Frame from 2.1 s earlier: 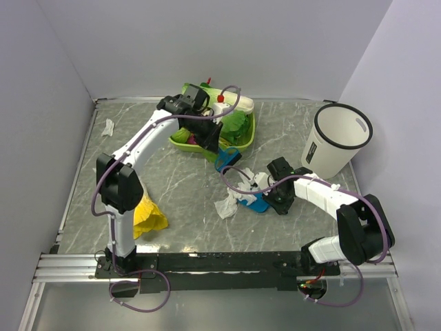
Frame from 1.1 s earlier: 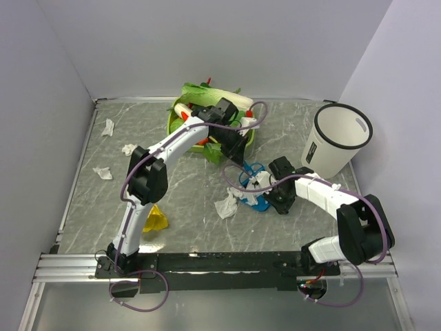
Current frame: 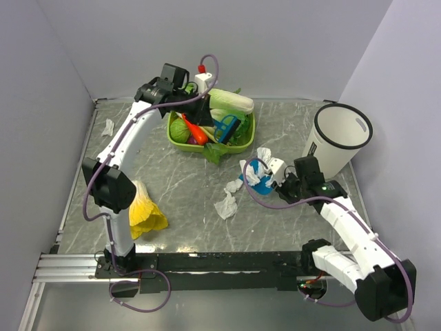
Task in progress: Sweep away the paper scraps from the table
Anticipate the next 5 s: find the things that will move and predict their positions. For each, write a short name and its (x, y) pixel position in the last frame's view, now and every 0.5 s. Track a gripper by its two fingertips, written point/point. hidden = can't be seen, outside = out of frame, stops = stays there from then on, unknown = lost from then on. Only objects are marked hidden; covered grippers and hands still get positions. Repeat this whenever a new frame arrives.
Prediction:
blue hand brush: (225, 128) (222, 128) (223, 130) (225, 130) (227, 132) (229, 134) (230, 134) (231, 132) (233, 131) (219, 152) (208, 198)
blue dustpan: (260, 178) (264, 162) (287, 127) (329, 103) (348, 111) (356, 117) (359, 117) (368, 112) (368, 98) (299, 127) (279, 137)
crumpled white paper scrap: (264, 158) (272, 142) (295, 113) (338, 98) (351, 104) (354, 113) hidden hidden hidden hidden hidden
crumpled white paper scrap: (249, 173) (253, 157) (276, 123) (320, 102) (344, 110) (350, 121) hidden hidden hidden hidden hidden
robot's left gripper: (214, 125)/(215, 125) (210, 125)/(211, 125) (211, 128)/(211, 128) (211, 127)/(212, 128) (214, 129)/(214, 130) (216, 131)/(216, 131) (218, 130)/(218, 131) (219, 130)/(219, 130) (220, 129)/(220, 129) (209, 145)/(209, 146) (197, 198)/(197, 199)
robot's right gripper: (280, 196)/(283, 192) (284, 185)/(287, 182) (298, 156)/(301, 154) (337, 134)/(342, 133) (365, 141)/(370, 139) (383, 140)/(387, 137) (390, 140)/(393, 135) (401, 127)/(403, 123) (406, 119)/(408, 114) (316, 154)/(319, 150) (292, 164)/(295, 162)

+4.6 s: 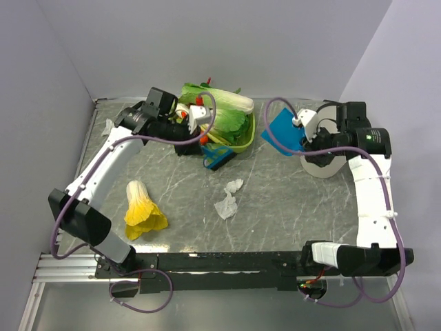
blue hand brush: (216, 156) (206, 207) (214, 187) (208, 174) (215, 176) (237, 177) (240, 173) (217, 189) (228, 196) (235, 186) (207, 167)
blue dustpan: (285, 133) (277, 138) (281, 182) (282, 200) (280, 203) (273, 201) (268, 202) (267, 208) (261, 211) (255, 209) (254, 208)
large white paper scrap: (226, 206) (226, 206) (230, 197) (231, 194) (231, 194) (235, 197) (238, 199) (238, 201) (246, 199) (251, 192) (248, 191)
small white paper scrap: (234, 185) (234, 185) (243, 181) (247, 179) (247, 179) (253, 181) (258, 186) (257, 191) (255, 192) (254, 188) (252, 187)
robot's left gripper: (204, 152)/(204, 153) (199, 198)/(199, 199) (210, 180)/(211, 181) (199, 166)/(199, 167) (209, 171)/(210, 172) (230, 171)/(230, 172) (233, 168)/(234, 168) (207, 179)/(207, 180) (230, 186)/(230, 187) (226, 175)/(227, 175) (198, 159)/(199, 160)
robot's right gripper: (307, 159)/(310, 155) (293, 165)/(296, 163) (302, 206)/(304, 203) (307, 211)/(308, 208) (306, 212)/(307, 208) (298, 211)/(299, 207) (292, 211)/(294, 207) (294, 216)/(295, 212) (288, 216)/(289, 212) (280, 217)/(281, 214) (279, 216)/(280, 212)

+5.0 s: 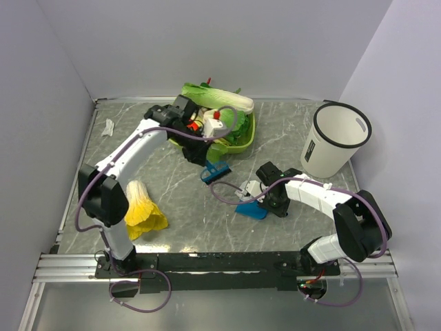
blue hand brush: (214, 171) (128, 129) (99, 113) (116, 130) (174, 172) (176, 186) (190, 192) (196, 191) (215, 191) (214, 184) (205, 173)
blue dustpan: (254, 208) (254, 208) (250, 204) (249, 203) (249, 204) (251, 205) (253, 208) (249, 213) (237, 210) (232, 207) (240, 211)
large white paper scrap: (248, 191) (248, 191) (244, 188) (244, 188) (244, 188) (244, 189) (244, 192) (240, 194) (233, 192) (231, 187) (233, 185)
small white paper scrap: (252, 187) (252, 187) (249, 183) (249, 183) (249, 183) (249, 184) (250, 187) (246, 192) (240, 192) hidden hidden
elongated white paper scrap: (108, 128) hidden hidden (121, 141) (181, 181) (194, 193) (196, 195) (192, 187) stops
wadded white paper scrap: hidden (130, 149) (130, 149) (130, 149) (187, 187) (202, 200) (202, 201) (205, 202) (226, 207) (236, 209) (243, 213)
robot's left gripper: (205, 164)/(205, 165) (134, 124)/(135, 125) (109, 111)/(110, 112) (111, 123)/(112, 124) (166, 160)/(166, 161) (167, 180)/(168, 181) (180, 183)/(180, 184) (187, 183)/(187, 183) (209, 181)/(210, 182) (201, 176)/(202, 176) (193, 165)/(194, 166)
robot's right gripper: (279, 215)/(280, 212) (280, 216)/(281, 213) (275, 212)/(276, 208) (274, 212)/(276, 209) (275, 213)/(276, 209) (277, 213)/(278, 209) (279, 214)/(280, 211) (276, 216)/(277, 212) (263, 214)/(264, 210) (256, 214)/(257, 210) (262, 217)/(263, 214)

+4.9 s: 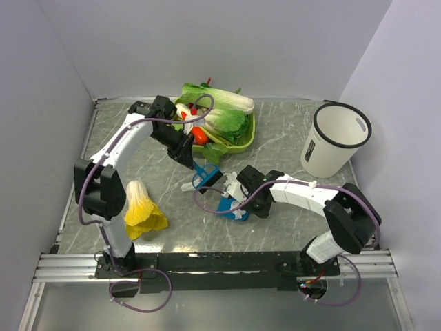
blue hand brush: (206, 177) (204, 163) (212, 168) (224, 172) (233, 174) (231, 174) (211, 165) (203, 192) (213, 190) (211, 187) (206, 180)
blue dustpan: (235, 208) (255, 219) (271, 214) (267, 205) (257, 200) (248, 205) (245, 206) (242, 206) (239, 205) (236, 202) (235, 199)
large white paper scrap: (232, 185) (235, 184) (235, 184) (234, 188) (232, 193) (229, 197) (225, 197) (224, 196) (230, 192) (230, 188) (229, 185)
small white paper scrap: hidden (249, 186) (250, 186) (249, 185) (247, 185) (241, 189) (238, 189) (237, 189) (236, 186) (235, 183) (235, 181)
wadded white paper scrap: (238, 210) (259, 221) (274, 216) (269, 207) (259, 202) (251, 207) (247, 208) (245, 208) (243, 208) (241, 205) (240, 202)
robot's left gripper: (194, 167)/(195, 168) (197, 157)/(197, 157) (207, 162)/(207, 163) (218, 167)/(219, 168) (227, 169)/(228, 169) (227, 167)/(228, 167) (215, 155)/(215, 156) (196, 184)/(197, 184) (208, 180)/(209, 181) (204, 178)/(205, 178) (195, 171)/(196, 172)
robot's right gripper: (260, 216)/(261, 212) (284, 227)/(285, 223) (300, 221)/(302, 217) (294, 207)/(295, 203) (281, 204)/(282, 200) (273, 209)/(274, 205) (269, 210)/(270, 206) (268, 211)/(269, 207) (265, 211)/(266, 207) (263, 210)/(264, 206) (261, 207)/(263, 204)

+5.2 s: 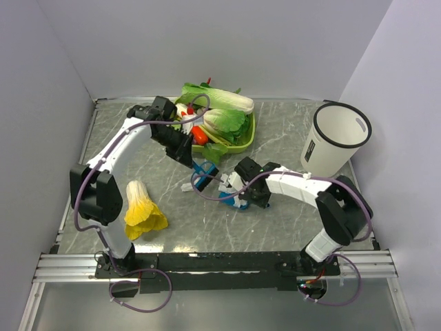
blue hand brush: (204, 175) (195, 162) (202, 154) (209, 149) (213, 148) (217, 149) (219, 150) (217, 147) (213, 141) (143, 124) (89, 155)
blue dustpan: (236, 197) (241, 185) (259, 157) (290, 126) (326, 109) (350, 108) (363, 117) (356, 108) (339, 79) (258, 113) (241, 167)
large white paper scrap: (228, 184) (231, 176) (252, 149) (286, 117) (325, 97) (344, 96) (344, 113) hidden hidden hidden hidden
small white paper scrap: (236, 181) (245, 170) (264, 143) (296, 110) (333, 88) (350, 88) (348, 106) hidden hidden hidden hidden
wadded white paper scrap: (240, 201) (246, 194) (264, 166) (294, 133) (327, 115) hidden hidden hidden hidden hidden hidden
robot's left gripper: (193, 166)/(193, 167) (186, 156)/(187, 157) (192, 149)/(193, 149) (199, 144)/(200, 144) (203, 143)/(203, 143) (204, 143)/(204, 144) (209, 146)/(209, 147) (209, 147)/(209, 147) (204, 142)/(204, 142) (137, 113)/(138, 114) (87, 157)/(88, 157)
robot's right gripper: (261, 206)/(263, 202) (267, 200)/(269, 196) (282, 185)/(284, 181) (308, 147)/(312, 144) (345, 128)/(350, 125) (385, 131)/(390, 128) (400, 127)/(403, 122) (402, 130)/(405, 125) (382, 108)/(386, 104) (272, 145)/(275, 142) (264, 190)/(265, 186)

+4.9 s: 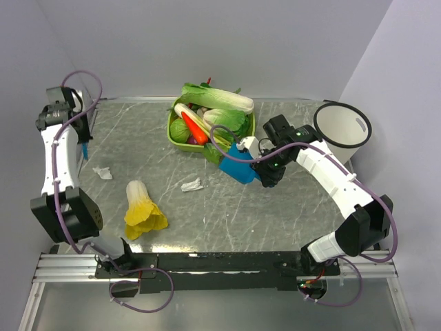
blue hand brush: (85, 149) (100, 171) (164, 168) (169, 172) (164, 168) (167, 168) (170, 170) (171, 171) (171, 172) (171, 177) (172, 177)
blue dustpan: (240, 165) (241, 172) (243, 180) (250, 186) (258, 200) (249, 202) (248, 200) (248, 200) (248, 200) (246, 199) (237, 197)
folded white paper scrap: (103, 172) (107, 172) (172, 175) (183, 184) stops
robot's left gripper: (83, 142)/(85, 142) (98, 162)/(100, 162) (157, 161)/(158, 161) (162, 164)/(163, 164) (158, 163)/(159, 164) (161, 163)/(162, 164) (163, 166)/(164, 166) (164, 166)/(165, 166) (164, 168)/(165, 168) (164, 171)/(165, 171) (165, 172)/(165, 172)
robot's right gripper: (264, 185)/(265, 182) (264, 192)/(266, 189) (267, 198)/(269, 195) (273, 201)/(274, 198) (287, 209)/(288, 205) (276, 209)/(277, 205) (273, 211)/(279, 201) (271, 214)/(275, 202) (273, 212)/(276, 203) (274, 212)/(275, 208) (265, 207)/(266, 203)

